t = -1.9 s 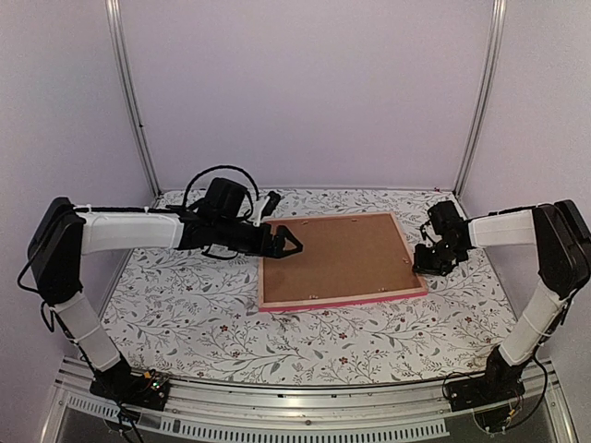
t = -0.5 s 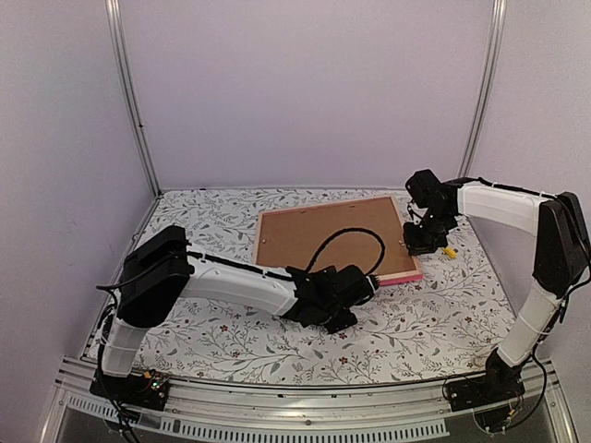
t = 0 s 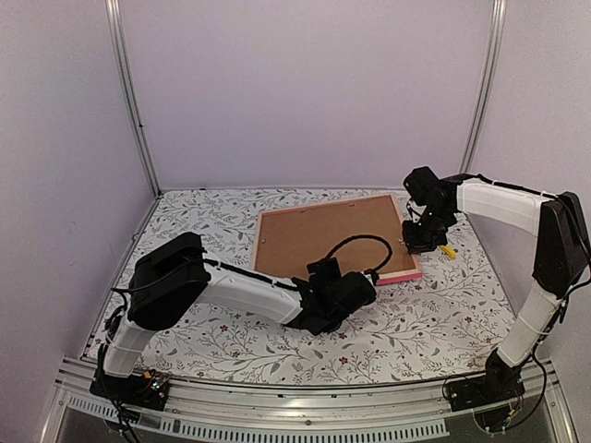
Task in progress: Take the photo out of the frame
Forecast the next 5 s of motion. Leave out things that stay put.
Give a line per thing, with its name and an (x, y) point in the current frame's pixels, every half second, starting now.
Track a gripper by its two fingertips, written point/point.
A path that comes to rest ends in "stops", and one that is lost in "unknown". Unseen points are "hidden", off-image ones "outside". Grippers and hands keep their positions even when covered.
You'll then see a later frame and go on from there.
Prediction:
pink picture frame: (332, 238) (332, 239) (331, 235) (331, 226) (332, 209) (332, 195) (320, 187) (303, 182) (288, 201) (276, 231) (265, 255)
white mat with clear window: hidden hidden hidden hidden hidden hidden hidden hidden (286, 204) (275, 233) (265, 256)
landscape photo: hidden hidden hidden hidden hidden hidden hidden hidden (286, 204) (275, 233) (265, 256)
brown backing board: (332, 237) (332, 238) (331, 234) (331, 225) (332, 208) (332, 194) (326, 188) hidden hidden hidden hidden
robot's left gripper: (325, 259)/(336, 292) (332, 261)/(338, 281) (336, 267)/(338, 274) (334, 266)/(335, 272) (337, 233)/(340, 240) (329, 197)/(334, 205) (314, 177)/(320, 184) (281, 140)/(288, 142) (244, 171)/(248, 167) (233, 232)/(235, 227) (211, 237)/(212, 232)
robot's right gripper: (410, 251)/(414, 251) (410, 250)/(414, 250) (410, 243)/(414, 243) (392, 215)/(416, 220) (397, 157)/(425, 169) (418, 134)/(445, 150) (420, 133)/(445, 150) (404, 148)/(430, 163) (383, 171)/(408, 185) (362, 210)/(386, 222) (339, 241)/(363, 251)

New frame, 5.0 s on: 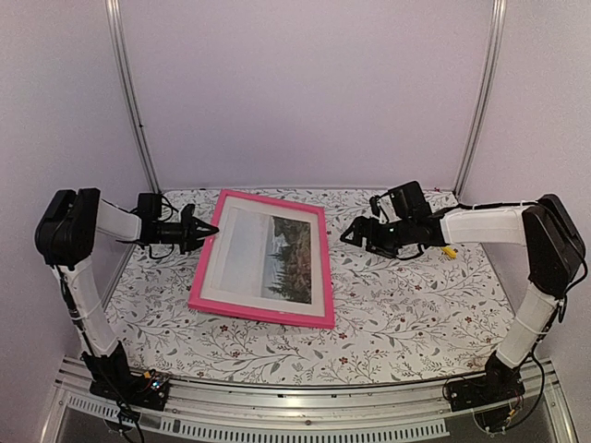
pink picture frame: (266, 255) (245, 252) (227, 252) (227, 254) (232, 251) (234, 249) (237, 242) (270, 237) (333, 247) (370, 258) (376, 263)
white mat with clear window: (266, 256) (245, 253) (230, 256) (230, 256) (234, 253) (236, 251) stops
landscape photo: (266, 256) (245, 253) (230, 256) (230, 256) (234, 253) stops
robot's left gripper: (215, 237)/(216, 232) (193, 240)/(195, 235) (177, 246)/(184, 239) (159, 248)/(179, 238) (175, 247)/(188, 244) (180, 246)/(186, 245) (179, 239)/(185, 238) (203, 236)/(209, 234) (277, 234)/(283, 233) (313, 255)/(320, 254) (313, 262)/(319, 261)
robot's right gripper: (341, 239)/(366, 249) (326, 251)/(351, 259) (324, 252)/(348, 259) (312, 246)/(339, 251) (312, 247)/(340, 251) (315, 247)/(343, 250) (316, 233)/(345, 236) (331, 222)/(363, 223) (371, 214)/(404, 217) (384, 220)/(418, 222) (385, 221)/(419, 223)

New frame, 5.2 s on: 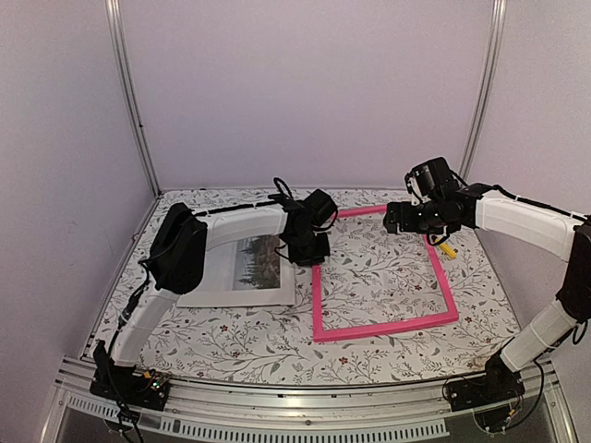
robot's left gripper: (313, 264)/(320, 262) (317, 261)/(329, 258) (307, 241)/(332, 236) (250, 234)/(277, 227) (185, 257)/(208, 243) (179, 267)/(198, 251) (180, 277)/(198, 261) (179, 261)/(196, 244) (182, 253)/(199, 235) (185, 258)/(202, 241) (185, 264)/(203, 246)
robot's right gripper: (385, 222)/(419, 223) (385, 226)/(418, 227) (380, 227)/(412, 229) (349, 235)/(379, 237) (294, 241)/(323, 242) (270, 252)/(298, 255) (269, 260)/(298, 263) (269, 247)/(297, 250) (272, 242)/(298, 246) (269, 242)/(294, 247) (268, 245)/(292, 249)

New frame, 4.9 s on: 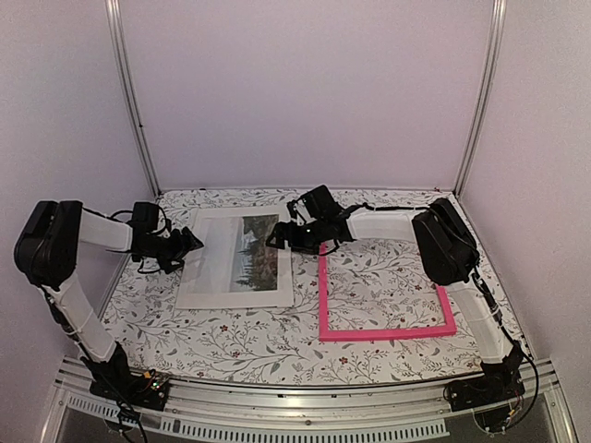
robot's left gripper: (185, 262)/(202, 245) (184, 266)/(202, 248) (183, 270)/(202, 252) (183, 279)/(202, 261) (176, 298)/(197, 280) (183, 317)/(203, 299) (187, 319)/(201, 306) (191, 318)/(200, 310) (184, 323)/(198, 312) (181, 310)/(198, 300) (184, 311)/(202, 302)
robot's right gripper: (268, 244)/(292, 249) (270, 248)/(295, 253) (272, 252)/(297, 256) (272, 258)/(299, 262) (277, 262)/(305, 265) (278, 263)/(305, 266) (279, 263)/(306, 266) (285, 269)/(312, 272) (285, 278)/(312, 280) stops

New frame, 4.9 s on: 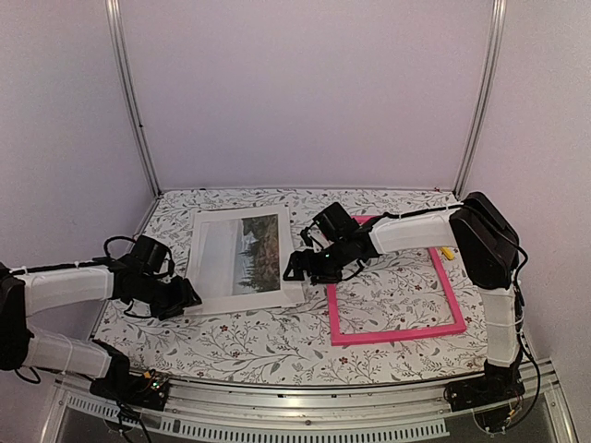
robot's left gripper: (183, 311)/(201, 302) (190, 313)/(207, 304) (182, 316)/(201, 306) (193, 316)/(212, 307) (201, 315)/(218, 308) (193, 314)/(212, 308) (196, 285)/(209, 278) (199, 299)/(210, 292) stops
robot's right gripper: (285, 278)/(312, 281) (285, 278)/(312, 281) (285, 279)/(313, 281) (285, 279)/(313, 281) (287, 278)/(314, 280) (292, 274)/(318, 279) (293, 272)/(318, 277) (290, 271)/(315, 277) (289, 271)/(312, 279) (288, 265)/(308, 278) (296, 262)/(312, 281)

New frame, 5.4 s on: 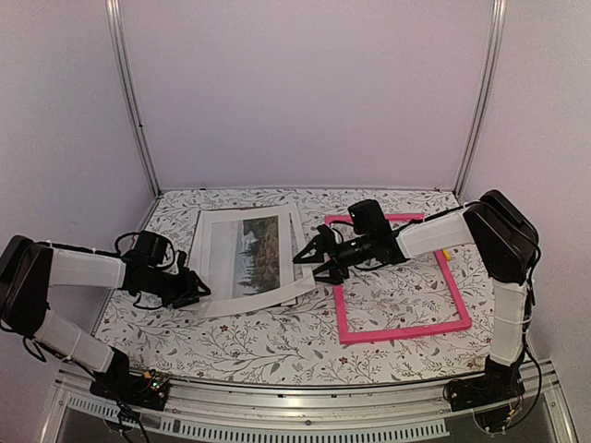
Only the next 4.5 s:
white mat with clear window: (253, 254) (253, 252) (258, 253) (295, 256) (324, 258) (343, 258) (348, 257) stops
robot's left gripper: (198, 299)/(209, 292) (194, 298)/(206, 292) (188, 295)/(200, 288) (186, 298)/(198, 291) (185, 297)/(198, 291) (184, 297)/(196, 291) (183, 298)/(196, 291) (182, 297)/(194, 291) (181, 285)/(196, 276) (171, 283)/(187, 273)
robot's right gripper: (295, 262)/(308, 278) (302, 273)/(304, 275) (312, 278)/(312, 278) (348, 279)/(349, 280) (390, 287)/(390, 287) (404, 290)/(404, 290) (409, 288)/(409, 288) (409, 285)/(416, 289) (404, 268)/(425, 276) (337, 253)/(357, 261)

